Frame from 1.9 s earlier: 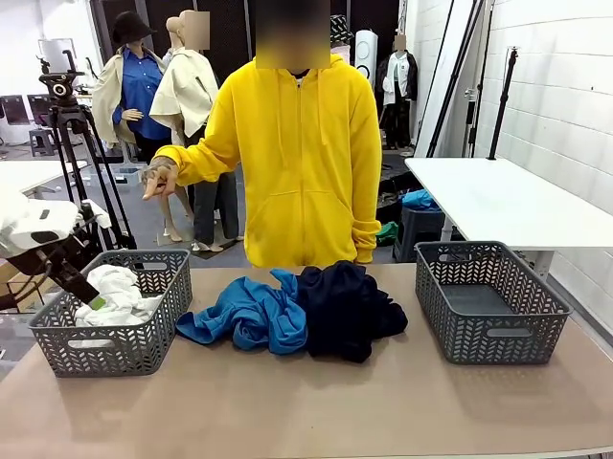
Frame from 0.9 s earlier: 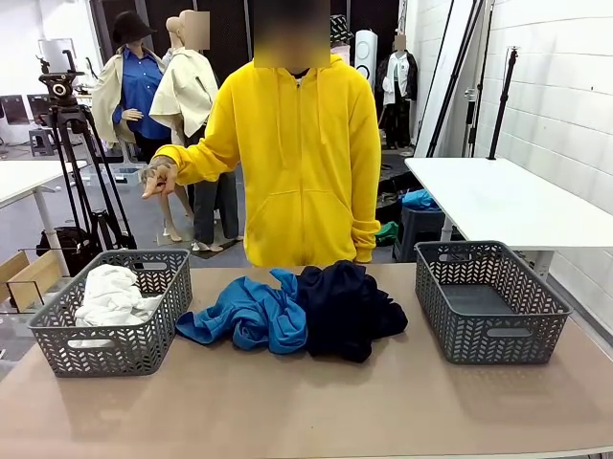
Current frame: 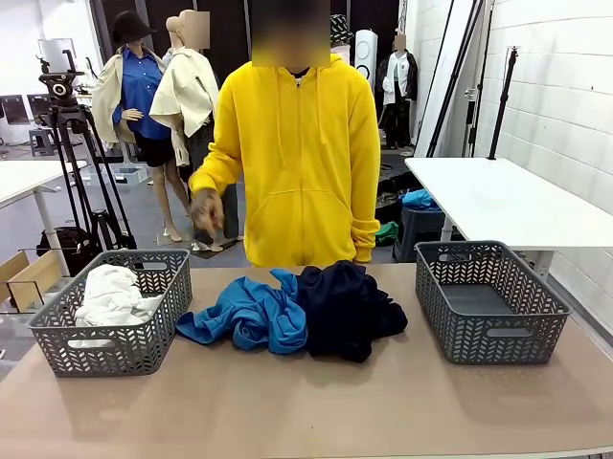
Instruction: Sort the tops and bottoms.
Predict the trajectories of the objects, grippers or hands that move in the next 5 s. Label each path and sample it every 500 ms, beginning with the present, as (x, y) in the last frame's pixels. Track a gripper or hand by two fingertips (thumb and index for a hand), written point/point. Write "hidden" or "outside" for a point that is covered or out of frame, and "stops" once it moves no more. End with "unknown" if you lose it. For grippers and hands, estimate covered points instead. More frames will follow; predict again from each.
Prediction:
right gripper: outside outside outside (381, 205)/(379, 193) (367, 242)/(369, 229) (357, 268)/(359, 256) (347, 281)/(349, 267) (341, 290)/(343, 275) (339, 290)/(342, 278) (345, 284)/(344, 279) (348, 266)/(347, 261)
hand on the left: (219, 226)/(212, 235) (245, 269)/(239, 281) (251, 278)/(245, 290) stops

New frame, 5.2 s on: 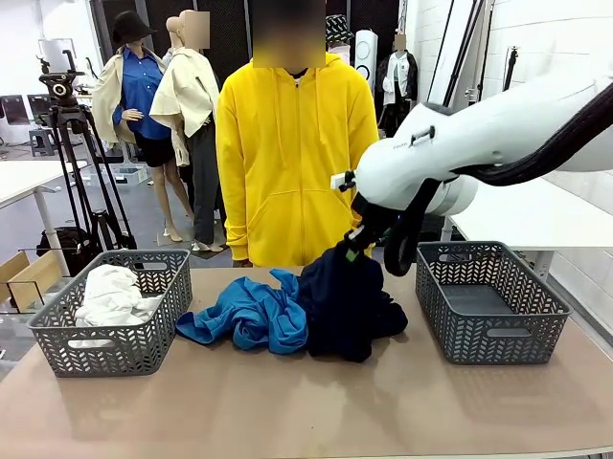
navy shorts: (340, 280) (345, 247) (362, 163) (357, 134) (354, 112) (356, 111) (355, 112) (355, 112) (355, 112) (357, 113) (434, 128)
right gripper: (350, 259)/(349, 253) (352, 189)/(351, 184) (371, 83)/(369, 77) (368, 49)/(367, 43) (366, 21)/(365, 15) (367, 21)/(366, 15) (367, 21)/(366, 15) (367, 21)/(366, 15) (367, 21)/(366, 15) (368, 23)/(367, 17) (445, 39)/(443, 33)
hand on the right: outside outside outside outside outside (434, 229)/(457, 227) (454, 207)/(477, 212) (451, 204)/(475, 211) (446, 205)/(470, 214) stops

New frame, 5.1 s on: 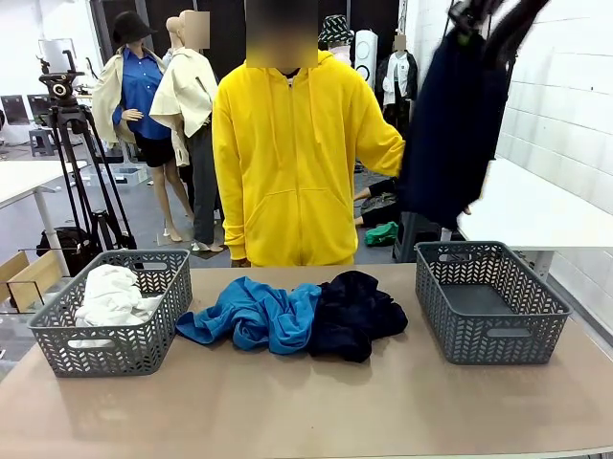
navy shorts: (453, 131) (479, 196) (498, 254) (492, 279) (488, 299) stops
right gripper: (464, 43)/(462, 37) (493, 116)/(491, 110) (512, 186)/(511, 180) (493, 244)/(491, 238) (478, 287)/(476, 281) (478, 271)/(478, 261) (479, 254)/(479, 241) (480, 241)/(480, 224) (484, 239)/(484, 222) (488, 237)/(487, 219) outside

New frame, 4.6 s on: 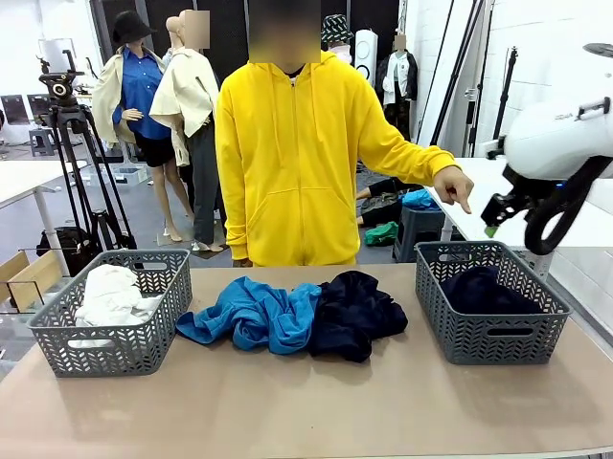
left gripper: outside (70, 160)/(68, 152) (96, 172)/(94, 164) (139, 192)/(138, 185) (183, 212)/(181, 206) (220, 256)/(217, 250) (250, 292)/(246, 286) (253, 299)/(248, 292) (256, 312)/(250, 303) (258, 325)/(251, 316) (254, 323)/(251, 318)
hand on the right: (451, 203)/(470, 213) (448, 204)/(468, 215) (426, 219)/(443, 230) (391, 244)/(403, 256) (356, 269)/(363, 281) stops

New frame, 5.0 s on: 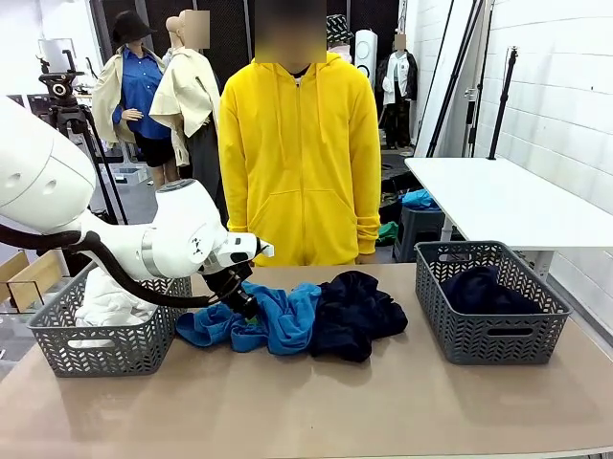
bright blue shirt: (254, 319) (254, 318) (257, 280) (255, 197) (248, 134) (243, 122) (245, 126) (245, 126) (244, 127) (243, 127) (177, 110)
left gripper: (254, 323)/(251, 318) (250, 320)/(248, 317) (246, 266)/(243, 264) (235, 163)/(232, 161) (228, 88)/(225, 86) (223, 72)/(220, 70) (226, 76)/(223, 74) (226, 77)/(223, 75) (225, 77)/(222, 75) (223, 77)/(221, 75) (154, 63)/(151, 62)
hand on the left: (253, 278)/(247, 291) (253, 278)/(247, 291) (253, 278)/(247, 291) (253, 278)/(247, 291) (253, 278)/(247, 290) (238, 267)/(230, 277) (164, 215)/(145, 213) (148, 205)/(126, 199) (152, 203)/(132, 200) (159, 201)/(139, 201) (159, 199)/(141, 199)

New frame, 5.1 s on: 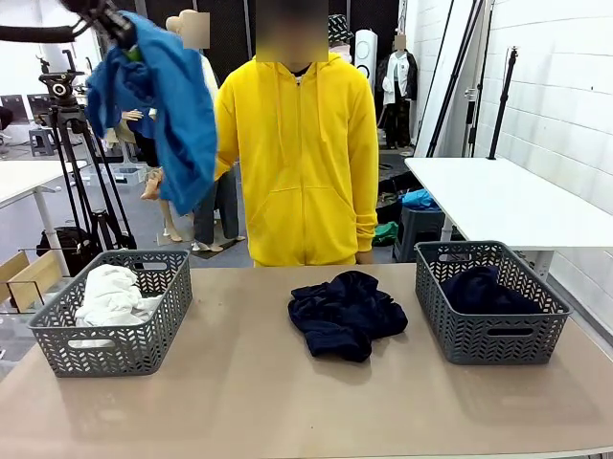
bright blue shirt: (160, 105) (113, 182) (118, 248) (119, 286) (118, 293) (119, 289) stops
left gripper: (137, 59)/(133, 58) (89, 134)/(84, 133) (95, 216)/(91, 215) (99, 278)/(94, 278) (104, 297)/(94, 298) (111, 280)/(79, 282) (104, 254)/(60, 254) (60, 212)/(20, 213) (17, 182)/(0, 185) (1, 186)/(0, 189) outside
hand on the left: (159, 199)/(141, 198) (163, 197)/(145, 198) (163, 197)/(146, 198) (162, 199)/(145, 201) (162, 200)/(145, 202) (163, 200)/(146, 202) (163, 199)/(146, 201) (163, 199)/(146, 201) (164, 200)/(147, 201) (184, 218)/(168, 225) (213, 244)/(198, 257)

